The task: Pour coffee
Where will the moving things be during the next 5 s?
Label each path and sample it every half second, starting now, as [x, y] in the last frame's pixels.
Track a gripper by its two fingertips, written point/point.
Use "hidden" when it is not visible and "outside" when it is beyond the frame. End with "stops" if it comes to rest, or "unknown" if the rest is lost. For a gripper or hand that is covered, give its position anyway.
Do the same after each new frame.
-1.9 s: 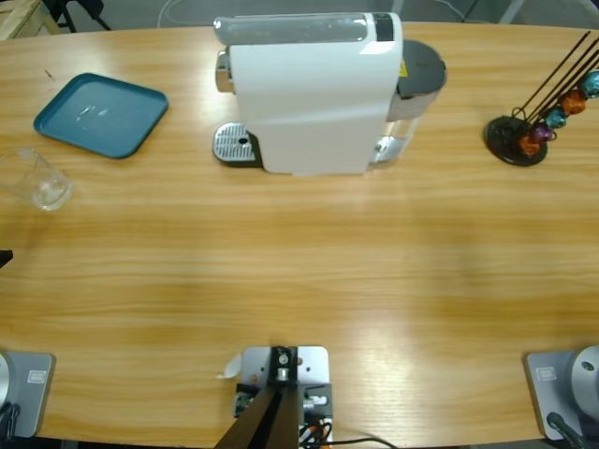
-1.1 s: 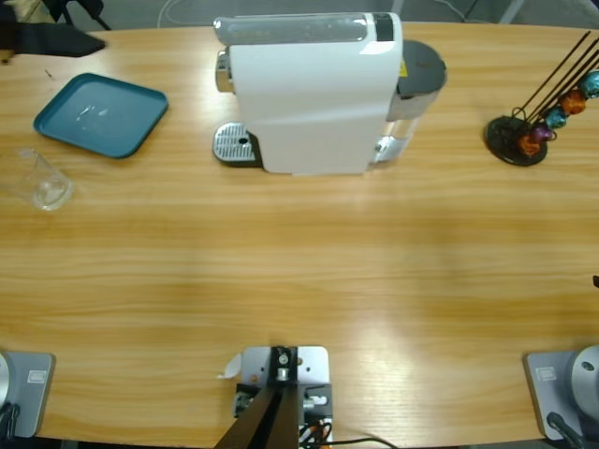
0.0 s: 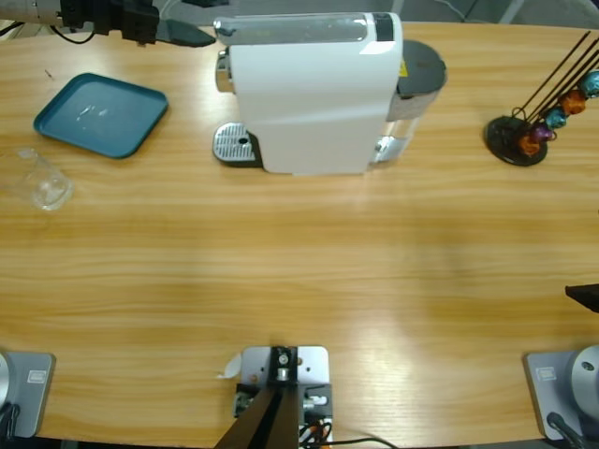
silver coffee machine lid: [290, 29] [290, 29] [340, 13] [355, 9] stops
teal coffee capsule: [591, 84] [591, 84] [591, 84] [591, 84] [591, 84] [591, 84] [590, 83] [586, 88] [571, 124] [556, 160] [564, 189]
robot's left gripper: [195, 8]/[195, 6] [197, 8]/[197, 8] outside outside [44, 66]/[80, 142] [30, 46]/[67, 119] [37, 50]/[73, 119] [42, 51]/[79, 116] [62, 64]/[97, 130] [64, 65]/[98, 132] [66, 67]/[100, 134]
robot's right gripper: outside outside [596, 291]/outside outside outside [587, 91]/outside [592, 91]/outside [591, 96]/outside outside [574, 96]/outside [581, 98]/outside

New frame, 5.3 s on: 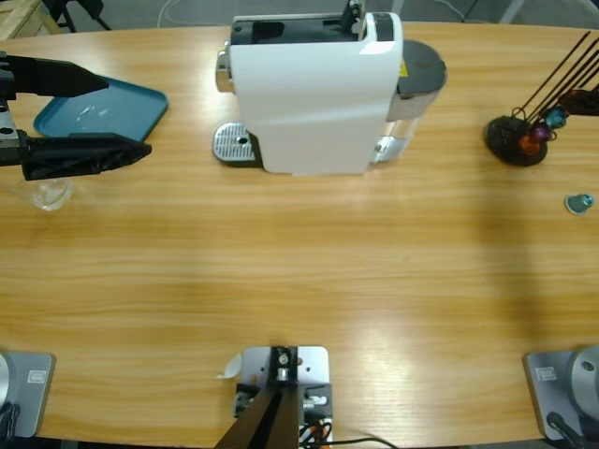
teal coffee capsule: [578, 204] [578, 204] [578, 204] [578, 204] [578, 204] [577, 205] [552, 189] [521, 168] [490, 148] hidden hidden
robot's left gripper: [66, 67]/[100, 134] [75, 78]/[109, 144] [76, 81]/[110, 147] [76, 81]/[110, 147] [76, 81]/[110, 147] [78, 86]/[111, 151] [78, 88]/[111, 152] [78, 88]/[111, 152] [76, 87]/[110, 151] [67, 83]/[102, 148] [61, 93]/[96, 158]
robot's right gripper: [582, 106]/outside outside [590, 186]/outside [588, 191]/outside [583, 194]/outside [589, 197]/[597, 201] [593, 199]/[593, 199] [597, 201]/[597, 201] [507, 136]/[507, 136] outside outside

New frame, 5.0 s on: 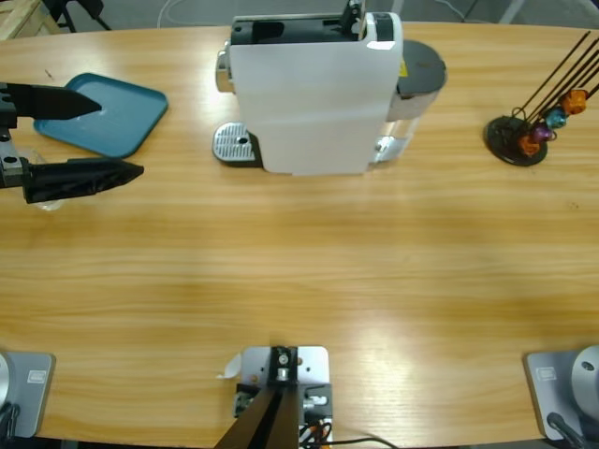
teal coffee capsule: hidden [236, 5] [239, 5] [245, 14] [256, 15] [264, 26] [265, 25] [266, 26] stops
robot's left gripper: [61, 93]/[96, 158] [65, 102]/[98, 167] [67, 110]/[100, 174] [67, 113]/[100, 176] [67, 112]/[100, 175] [67, 111]/[101, 175] [67, 110]/[101, 174] [69, 117]/[103, 179] stops
robot's right gripper: outside [257, 5]/[257, 5] outside outside outside [246, 37]/[302, 1] outside outside outside [277, 4]/[277, 4] [250, 15]/outside

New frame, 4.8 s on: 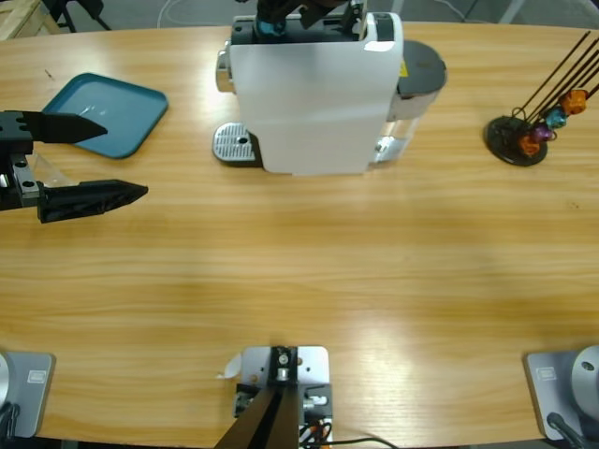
silver coffee machine lid: [356, 9] [356, 9] [356, 9] [356, 9] [356, 9] [356, 9] [356, 9] [356, 9] [356, 9] [333, 12] [303, 15]
robot's left gripper: [71, 119]/[105, 181] [72, 122]/[105, 184] [72, 122]/[105, 184] [72, 122]/[106, 184] [73, 125]/[106, 186] [74, 127]/[107, 188] [74, 125]/[107, 186] [65, 118]/[99, 180] [31, 125]/[61, 192] [19, 124]/[48, 193] [15, 131]/[43, 200]
robot's right gripper: [278, 3]/[278, 3] [235, 12]/outside [257, 22]/outside [271, 12]/[275, 9] [267, 14]/[278, 6] [272, 22]/[273, 22] [271, 13]/[271, 13] [326, 12]/[326, 12] outside outside outside

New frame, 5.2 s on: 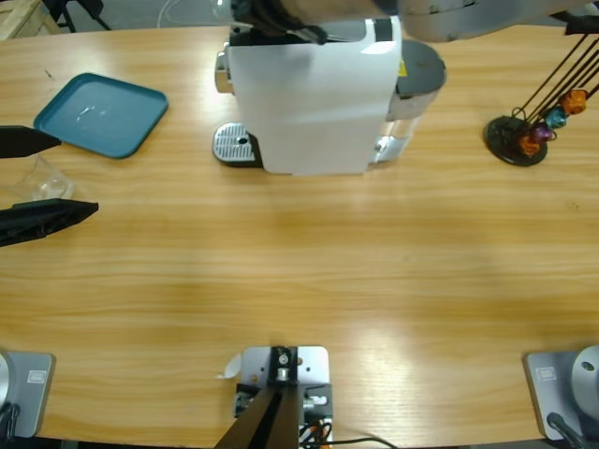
silver coffee machine lid: [288, 17] [289, 24] stops
clear glass cup: [35, 180] [35, 180] [35, 180] [35, 180] [35, 180] [35, 178] [36, 177] [63, 159] [137, 128] [195, 120] [223, 122]
robot's left gripper: [15, 131]/[44, 200] [19, 132]/[48, 201] outside outside outside/[18, 152] outside/[28, 159] [13, 157]/[13, 157] outside [116, 98]/[116, 98] [190, 100]/[190, 100] [213, 94]/[213, 94]
robot's right gripper: [242, 6]/[242, 6] [231, 40]/[254, 48] [239, 8]/[333, 6] [334, 57]/[421, 40] [331, 65]/[417, 49] [317, 76]/[401, 60] [313, 75]/[397, 60] [313, 74]/[397, 60] [401, 56]/[485, 29] [469, 29]/[550, 8] [467, 30]/[547, 9]

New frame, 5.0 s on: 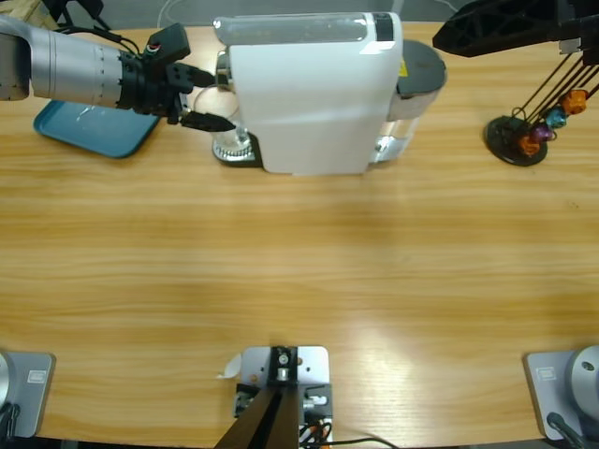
robot's left gripper: [213, 94]/[213, 94] [210, 76]/[224, 128] [147, 43]/[171, 97] [66, 97]/[104, 123] [59, 138]/[93, 179] [56, 139]/[93, 181] [58, 142]/[94, 184] stops
robot's right gripper: [467, 30]/[547, 9] [466, 31]/[546, 10] [466, 30]/[546, 9] outside outside outside outside [395, 2]/[395, 2] [366, 10]/[422, 0] outside outside

